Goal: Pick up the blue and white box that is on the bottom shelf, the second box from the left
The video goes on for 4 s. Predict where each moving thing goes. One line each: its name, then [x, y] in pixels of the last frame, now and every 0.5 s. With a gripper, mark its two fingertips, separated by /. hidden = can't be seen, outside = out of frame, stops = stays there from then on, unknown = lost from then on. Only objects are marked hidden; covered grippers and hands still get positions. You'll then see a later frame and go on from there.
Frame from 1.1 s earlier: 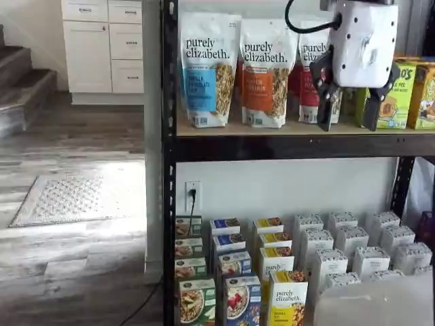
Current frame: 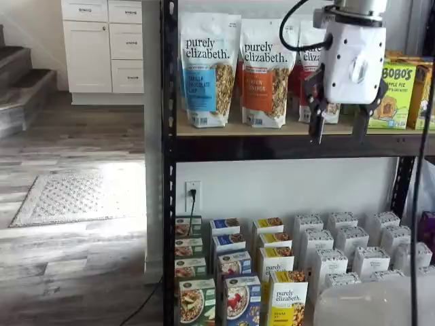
white gripper with black fingers: [317, 143]/[358, 142] [304, 164]/[347, 162] [283, 197]/[322, 196] [273, 221]/[310, 219] [267, 235]/[302, 234] [259, 244]/[293, 243] [249, 255]/[281, 253] [242, 263]/[273, 261] [238, 268]/[268, 266]

